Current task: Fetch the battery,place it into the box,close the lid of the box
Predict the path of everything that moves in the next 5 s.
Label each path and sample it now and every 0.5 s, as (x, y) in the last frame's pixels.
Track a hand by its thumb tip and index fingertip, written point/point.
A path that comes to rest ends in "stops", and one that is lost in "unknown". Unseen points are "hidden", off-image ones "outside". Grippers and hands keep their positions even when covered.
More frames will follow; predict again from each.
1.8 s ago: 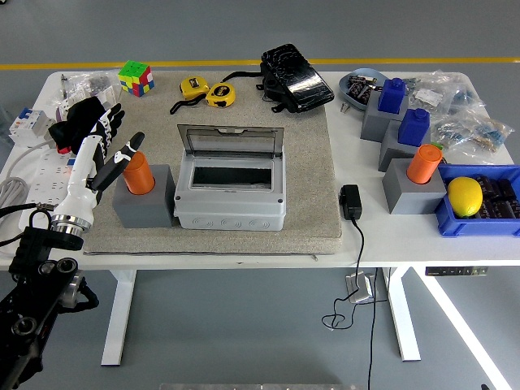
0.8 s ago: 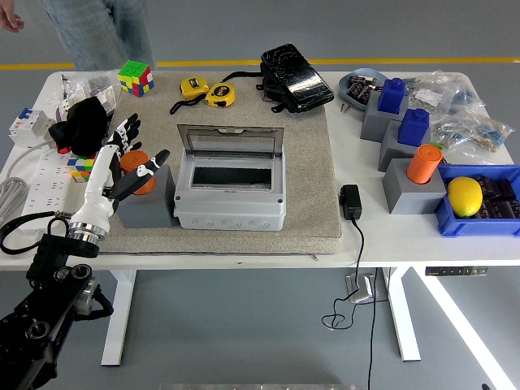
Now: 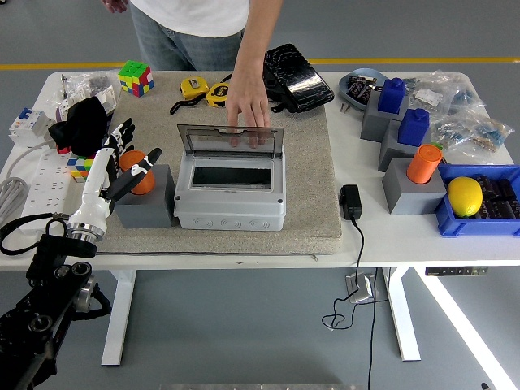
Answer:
orange cylindrical battery: (137, 172) (137, 172) (137, 172) (137, 172) (137, 172) (137, 172) (135, 174) (133, 178) (129, 180) (126, 178) (120, 173)
left robot hand: (160, 150)/(131, 119) (161, 154)/(129, 122) (171, 167)/(132, 124) (171, 170)/(136, 127) (171, 174)/(141, 133) (170, 175)/(149, 147) (170, 174)/(150, 155) (170, 173)/(147, 162) (169, 171)/(144, 164) (165, 166)/(140, 160) (158, 153)/(134, 152)
human hand on the left: (123, 7)/(120, 12) (171, 11)/(167, 15) (174, 11)/(169, 16) (170, 12)/(167, 16) (167, 12)/(165, 16) outside outside outside outside outside outside

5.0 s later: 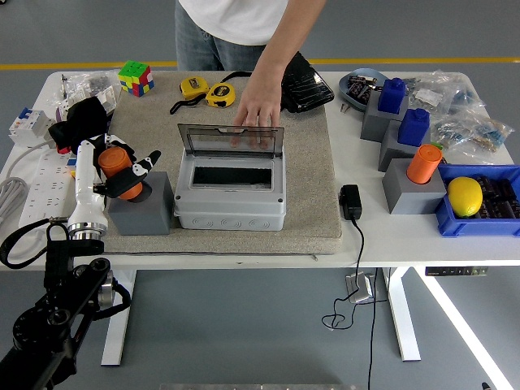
orange cylindrical battery: (120, 173) (118, 155) (151, 148) (187, 157) (218, 175) (233, 170) (243, 167) (242, 166) (240, 166) (240, 167) (242, 170)
left robot hand: (158, 153)/(134, 152) (156, 128)/(132, 132) (197, 148)/(176, 126) (233, 177)/(219, 136) (258, 199)/(251, 156) (273, 192)/(266, 150) (284, 190)/(275, 147) (285, 188)/(275, 145) (284, 188)/(272, 146) (285, 188)/(273, 147) (287, 191)/(275, 150)

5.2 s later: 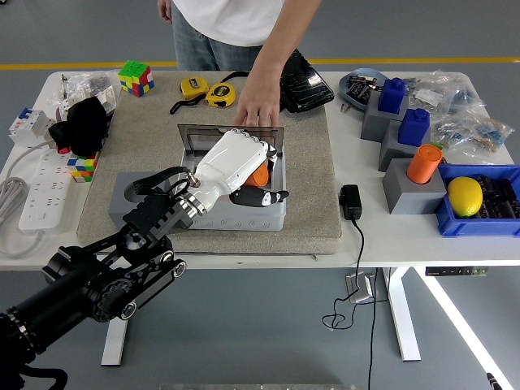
left robot hand: (288, 193)/(276, 154) (285, 201)/(280, 155) (292, 196)/(292, 142) (307, 184)/(296, 110) (287, 167)/(270, 105) (276, 157)/(256, 103) (273, 151)/(251, 112) (271, 153)/(248, 121) (267, 158)/(245, 126) (266, 166)/(245, 132) (254, 178)/(236, 141)

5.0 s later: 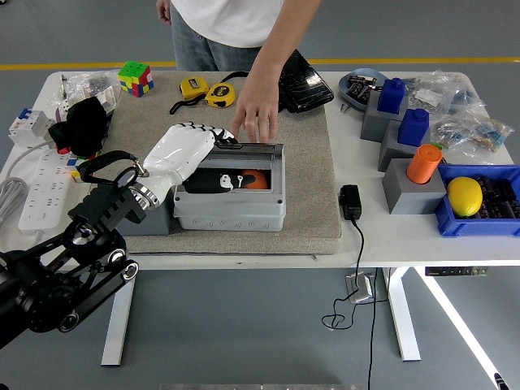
tinted transparent box lid: (231, 149) (232, 156) (233, 157) (233, 156) (233, 159) (233, 167) (234, 175) stops
left robot hand: (254, 178)/(236, 141) (253, 189)/(235, 153) (256, 194)/(240, 156) (259, 194)/(244, 155) (253, 192)/(238, 154) (245, 194)/(230, 158) (240, 174)/(223, 138) (200, 118)/(171, 76) (159, 96)/(116, 43) (132, 93)/(95, 53) (114, 85)/(89, 50)
right robot hand: (497, 388)/(496, 374) (497, 388)/(496, 376) (498, 388)/(497, 373) (498, 388)/(497, 372) (498, 388)/(496, 371) (498, 388)/(497, 372) (497, 388)/(495, 370) (494, 388)/(491, 370) (492, 388)/(488, 367) (490, 388)/(487, 367) (486, 388)/(482, 365)
human hand on the right: (234, 144)/(253, 146) (233, 146)/(253, 149) (232, 147)/(252, 150) (232, 147)/(252, 150) (232, 148)/(252, 150) (227, 138)/(246, 140) (217, 113)/(232, 115) (66, 58)/(58, 64) outside outside outside
human hand on the left: (168, 19)/(168, 24) (168, 19)/(168, 24) (167, 19)/(167, 24) (167, 18)/(167, 23) (167, 18)/(167, 23) (161, 13)/(160, 18) (147, 2)/(145, 7) outside outside outside outside

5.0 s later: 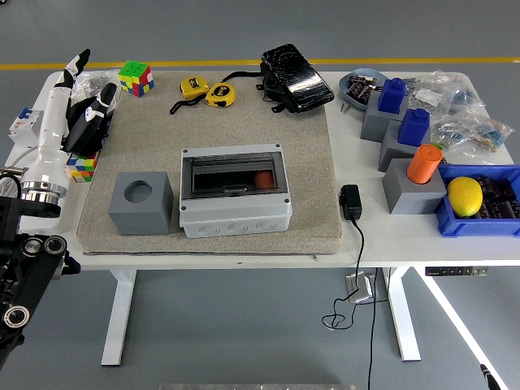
left robot hand: (114, 85)/(89, 50) (74, 72)/(82, 59) (75, 75)/(87, 67) (96, 85)/(96, 75) (106, 94)/(95, 77) (108, 98)/(95, 80) (81, 83)/(80, 69) (54, 74)/(66, 61) (49, 74)/(63, 61) (55, 78)/(68, 66) (66, 82)/(79, 72)
right robot hand: (486, 388)/(482, 365) (485, 388)/(480, 364) (484, 388)/(480, 363) (484, 388)/(480, 362) (484, 388)/(480, 362) (484, 388)/(480, 364) (484, 388)/(480, 364) (484, 388)/(479, 362) (485, 388)/(481, 363) (493, 388)/(490, 370) (501, 388)/(499, 376)

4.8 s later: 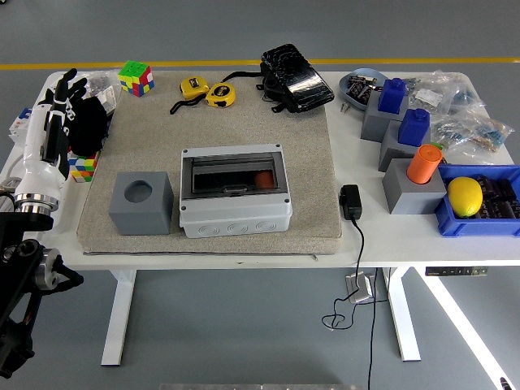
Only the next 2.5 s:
left robot hand: (63, 80)/(75, 70) (72, 85)/(84, 76) (79, 85)/(93, 77) stops
right robot hand: (503, 388)/(501, 378) (497, 388)/(496, 372) (487, 388)/(484, 374) (481, 388)/(478, 375) outside outside

